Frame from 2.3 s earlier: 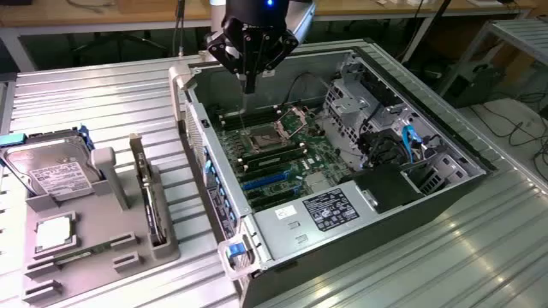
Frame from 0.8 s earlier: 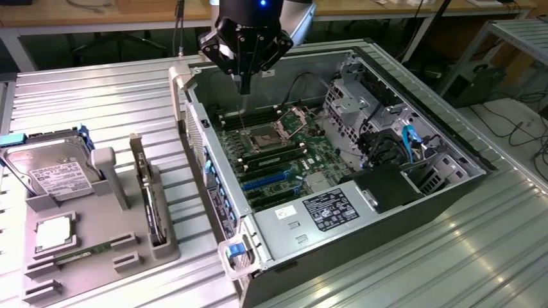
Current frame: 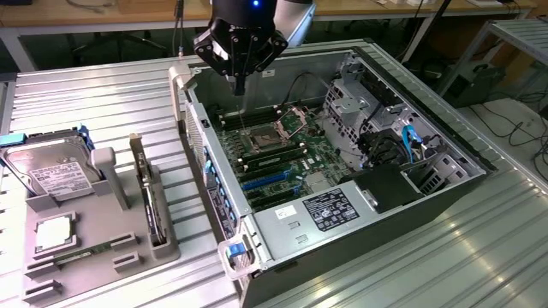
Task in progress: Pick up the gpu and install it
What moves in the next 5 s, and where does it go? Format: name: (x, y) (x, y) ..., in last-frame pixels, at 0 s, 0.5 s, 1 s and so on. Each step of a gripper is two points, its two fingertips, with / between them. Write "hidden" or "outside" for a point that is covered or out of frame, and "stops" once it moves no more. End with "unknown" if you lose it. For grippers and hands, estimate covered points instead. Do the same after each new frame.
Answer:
gripper: (238, 92)/(238, 92) (237, 92)/(236, 92) (235, 93)/(235, 93) (233, 93)/(233, 93) (232, 93)/(232, 93) (231, 93)/(230, 93) (229, 94)/(229, 94) (228, 94)/(227, 94) stops

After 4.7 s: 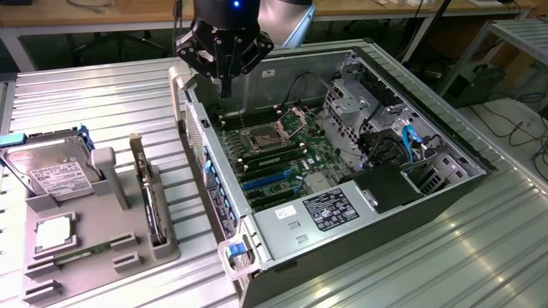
gripper: (225, 94)/(225, 94) (224, 95)/(223, 95) (223, 95)/(222, 95) (221, 95)/(220, 95) (218, 96)/(218, 96) (215, 98)/(215, 98) (212, 99)/(212, 99) (210, 100)/(210, 100) (208, 101)/(207, 101) stops

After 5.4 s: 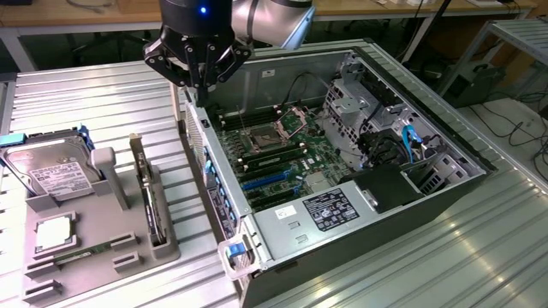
gripper: (203, 103)/(203, 103) (201, 104)/(201, 104) (199, 105)/(199, 105) (198, 106)/(197, 106) (196, 107)/(195, 107) (194, 108)/(193, 108) (191, 109)/(190, 109) (187, 111)/(186, 111) (184, 113)/(183, 113) (181, 114)/(181, 114) (178, 115)/(177, 115)

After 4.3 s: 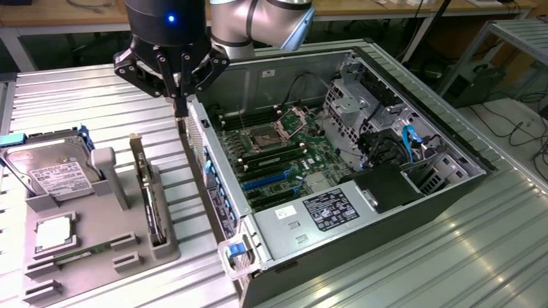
gripper: (182, 113)/(182, 113) (179, 115)/(179, 115) (176, 116)/(176, 116) (174, 117)/(173, 117) (171, 118)/(170, 118) (168, 119)/(167, 119) (163, 121)/(162, 121) (157, 124)/(157, 124) (153, 126)/(152, 126) (146, 128)/(146, 128) (138, 132)/(137, 132)

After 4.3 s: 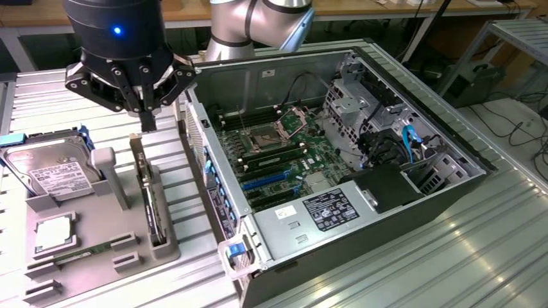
gripper: (150, 127)/(149, 127) (141, 130)/(141, 130) (132, 133)/(131, 133) (123, 135)/(122, 135) (118, 136)/(117, 136) (118, 136)/(117, 136) (118, 136)/(117, 136) (125, 135)/(110, 138) (135, 132)/(98, 139) (143, 134)/(93, 144) (145, 139)/(96, 148)

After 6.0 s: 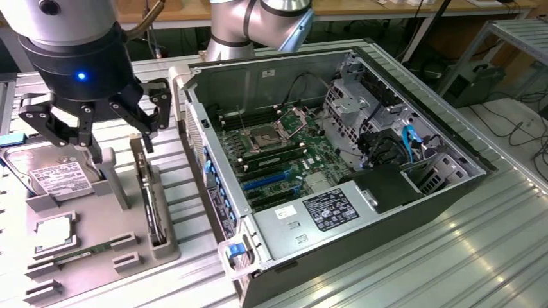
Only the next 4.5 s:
gripper: (148, 148)/(101, 158) (149, 154)/(104, 163) (151, 159)/(107, 169) (155, 163)/(112, 172) (159, 171)/(116, 181) (161, 178)/(119, 188) (162, 181)/(121, 191) (163, 180)/(122, 190) (163, 183)/(124, 192) (164, 186)/(125, 195)

